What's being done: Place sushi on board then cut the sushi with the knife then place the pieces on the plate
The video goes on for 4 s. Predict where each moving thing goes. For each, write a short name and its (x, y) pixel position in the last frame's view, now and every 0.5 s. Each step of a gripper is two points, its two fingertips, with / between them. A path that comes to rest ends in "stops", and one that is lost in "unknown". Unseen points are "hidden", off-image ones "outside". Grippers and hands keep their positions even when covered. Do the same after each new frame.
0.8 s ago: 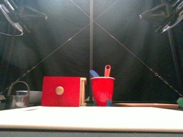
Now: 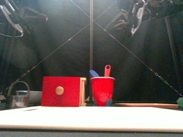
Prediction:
left gripper: (47, 20)/(30, 34) (47, 24)/(29, 37) (47, 26)/(28, 39) (46, 28)/(27, 40) (46, 29)/(27, 41) (46, 30)/(27, 42) (46, 31)/(27, 42) stops
right gripper: (105, 30)/(119, 34) (87, 52)/(86, 45) (78, 63)/(74, 56) (72, 72)/(68, 67) (68, 79)/(64, 75) (68, 81)/(64, 78) (71, 78)/(68, 75) (80, 64)/(77, 61) (89, 50)/(87, 47)

